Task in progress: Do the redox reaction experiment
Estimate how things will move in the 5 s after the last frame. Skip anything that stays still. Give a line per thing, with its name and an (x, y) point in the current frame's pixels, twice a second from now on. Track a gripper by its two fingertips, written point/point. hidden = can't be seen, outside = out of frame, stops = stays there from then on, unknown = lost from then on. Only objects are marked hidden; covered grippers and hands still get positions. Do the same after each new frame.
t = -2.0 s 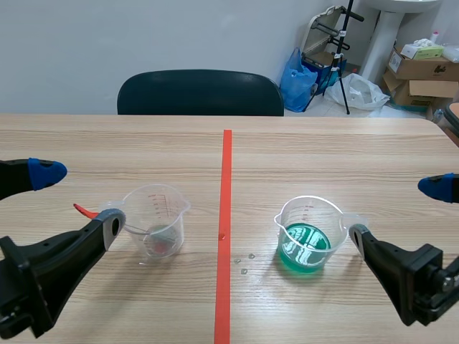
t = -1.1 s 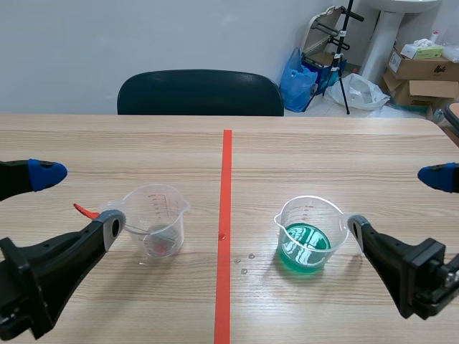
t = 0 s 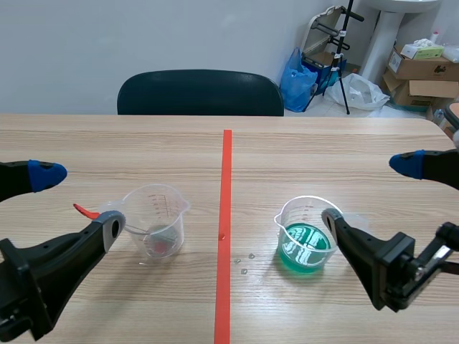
metal strip with red clip: (129, 227) (129, 227) (129, 227) (129, 227) (129, 227) (131, 223) (134, 215) (137, 210) (140, 205) (140, 187) (138, 149)
robot's left gripper: (53, 171)/(104, 205) outside/(47, 250) outside outside outside outside stops
robot's right gripper: (334, 210)/(397, 161) (275, 181)/(336, 122) (186, 180)/(243, 106) (111, 245)/(161, 163) (104, 228)/(153, 159) (99, 206)/(149, 138) (110, 192)/(141, 150) (125, 172)/(127, 169) (126, 171)/(127, 169) (136, 150)/(137, 149) (127, 106)/(128, 104)

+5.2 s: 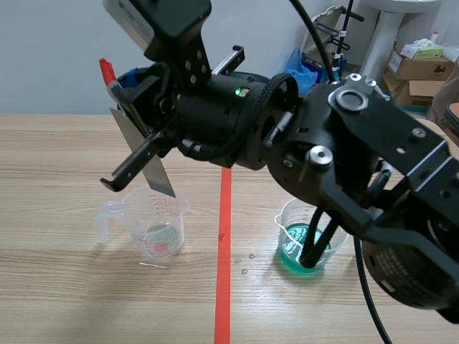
metal strip with red clip: (137, 134) (119, 122) (119, 120) (119, 120) (119, 120) (118, 120) (118, 120) (118, 120) (118, 120) (123, 121) (150, 119)
robot's right gripper: (119, 81)/(121, 80) (102, 55)/(104, 53) (102, 56)/(105, 54) (102, 56)/(105, 54) (102, 56)/(105, 54) (102, 56)/(105, 54) (102, 56)/(104, 54) (102, 56)/(104, 54) (102, 56)/(104, 54) (102, 56)/(104, 54) (150, 56)/(152, 54)

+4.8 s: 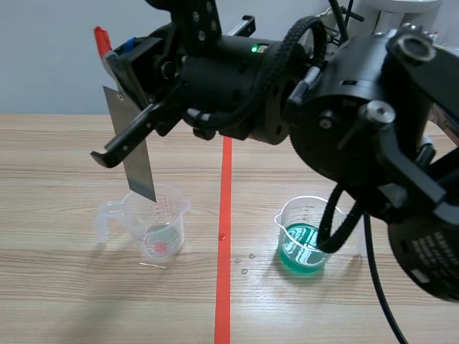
metal strip with red clip: (126, 121) (185, 117) (248, 117) (306, 122) (343, 131) (360, 133) (356, 134) stops
robot's right gripper: (121, 56)/(123, 55) (185, 50)/(187, 48) (267, 49)/(269, 47) (347, 51)/(349, 49) (379, 69)/(380, 67) (391, 78)/(393, 76) stops

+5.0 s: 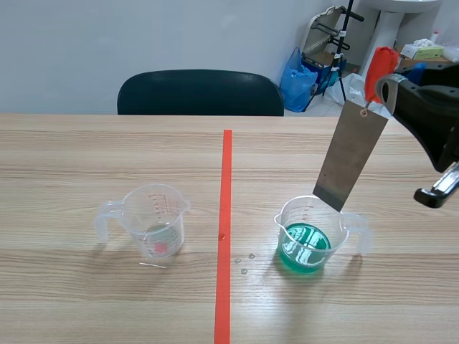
metal strip with red clip: (354, 135) (354, 135) (352, 136) (350, 137) (350, 140) (345, 144) stops
robot's left gripper: outside outside outside outside outside (132, 177)/(132, 177) (226, 186)/(226, 186) (268, 171)/(268, 171) (294, 168)/(294, 168) (289, 171)/(289, 171) (222, 167)/(222, 167)
robot's right gripper: (390, 78)/(392, 77) (390, 78)/(392, 77) (390, 78)/(392, 77) (386, 81)/(388, 80) (380, 87)/(381, 85) (377, 89)/(379, 87) stops

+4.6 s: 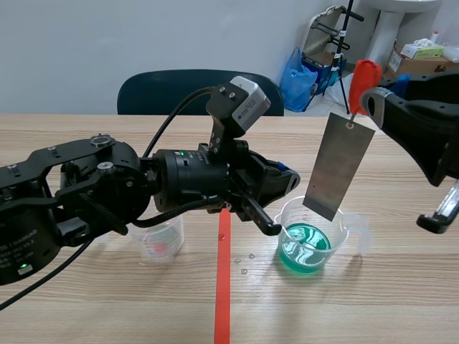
metal strip with red clip: (342, 146) (342, 146) (342, 146) (342, 146) (342, 148) (341, 148) (341, 148) (335, 156) stops
robot's left gripper: (288, 172)/(288, 172) (193, 161)/(193, 161) (54, 240)/(54, 240) outside outside outside outside stops
robot's right gripper: (375, 91)/(376, 90) (375, 91)/(376, 89) (375, 91)/(376, 89) (375, 91)/(376, 89) (374, 93)/(375, 92) (374, 93)/(375, 92) (374, 93)/(375, 92) (367, 101)/(368, 100) (370, 98)/(371, 96) (369, 101)/(371, 100) (368, 104)/(370, 102)

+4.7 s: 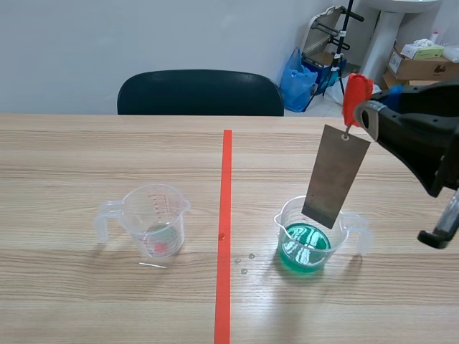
metal strip with red clip: (338, 156) (338, 156) (337, 156) (337, 156) (337, 156) (337, 156) (337, 156) (337, 155) (337, 160) (328, 182) (320, 208)
robot's right gripper: (368, 104)/(370, 102) (368, 104)/(370, 102) (368, 104)/(370, 102) (368, 104)/(370, 102) (368, 104)/(370, 102) (368, 104)/(370, 102) (368, 104)/(370, 102) (371, 101)/(373, 99) (375, 98)/(377, 97) (353, 132)/(354, 130) (342, 167)/(343, 166)

